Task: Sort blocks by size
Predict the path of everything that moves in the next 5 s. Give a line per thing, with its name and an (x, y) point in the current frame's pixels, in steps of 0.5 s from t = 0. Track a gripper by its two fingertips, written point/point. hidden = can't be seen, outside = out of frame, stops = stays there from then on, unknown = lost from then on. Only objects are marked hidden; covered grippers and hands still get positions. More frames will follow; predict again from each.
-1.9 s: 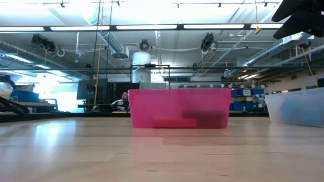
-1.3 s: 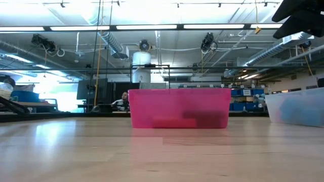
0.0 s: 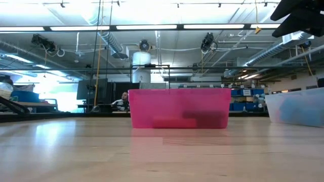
small red block: hidden hidden (76, 49) (140, 49) (167, 65) hidden hidden hidden hidden hidden hidden
robot's left gripper: outside outside (46, 65)/(57, 60) (143, 53)/(149, 51) (172, 64)/(176, 61) (174, 88)/(178, 87) (177, 95)/(182, 95) (176, 95)/(182, 95) (175, 87)/(182, 86) (177, 64)/(183, 60) (147, 44)/(152, 35)
robot's right gripper: (273, 22)/(274, 37) (272, 21)/(273, 36) (269, 19)/(270, 34) (267, 15)/(269, 32) (245, 28)/(251, 40) (229, 40)/(238, 49) (228, 43)/(237, 52) (228, 42)/(236, 51) (236, 49)/(242, 56) (263, 70)/(265, 71) (267, 56)/(262, 62)

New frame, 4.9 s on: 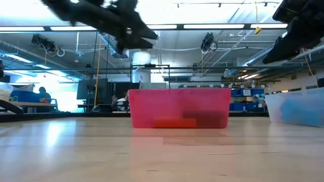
robot's left gripper: (155, 47)/(160, 39) (117, 32)/(112, 16) (99, 49)/(91, 35) (84, 54)/(74, 40) (86, 51)/(80, 40) (88, 52)/(82, 42) (88, 50)/(83, 40) stops
robot's right gripper: (268, 59)/(263, 64) (265, 50)/(259, 57) (252, 38)/(248, 47) (248, 33)/(244, 43) (246, 29)/(242, 40) (244, 33)/(240, 42) (253, 31)/(246, 40) (269, 21)/(257, 32) (267, 36)/(257, 44) (261, 52)/(252, 57) (261, 56)/(252, 61)

